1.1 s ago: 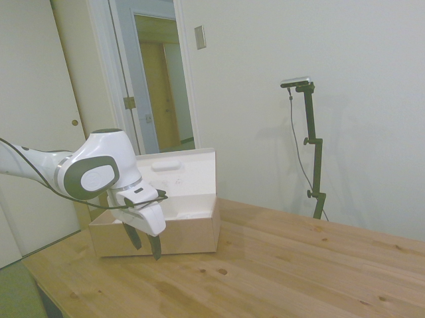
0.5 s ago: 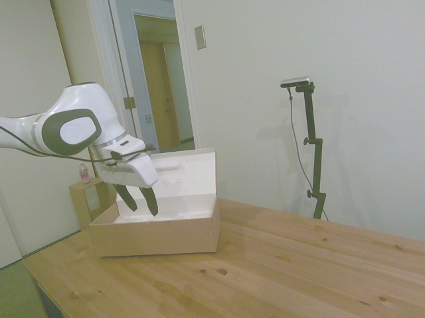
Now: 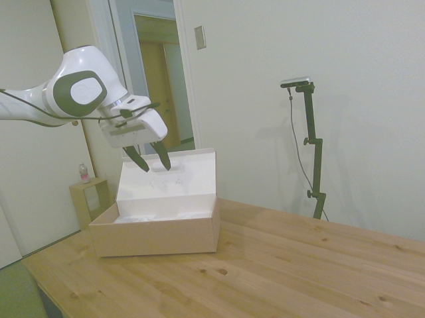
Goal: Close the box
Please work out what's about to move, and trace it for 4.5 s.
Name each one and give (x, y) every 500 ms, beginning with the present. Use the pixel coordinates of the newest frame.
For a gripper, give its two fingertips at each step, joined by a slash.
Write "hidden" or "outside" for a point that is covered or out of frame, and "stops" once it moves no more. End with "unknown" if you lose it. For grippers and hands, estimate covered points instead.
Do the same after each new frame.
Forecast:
gripper: (168, 171)/(148, 173) (175, 147)/(155, 153) (179, 139)/(159, 146) (183, 140)/(164, 147) (190, 139)/(172, 146) (193, 142)/(176, 149) (193, 145)/(176, 151) (192, 144)/(175, 149) (200, 156)/(182, 160) (179, 148)/(161, 151)

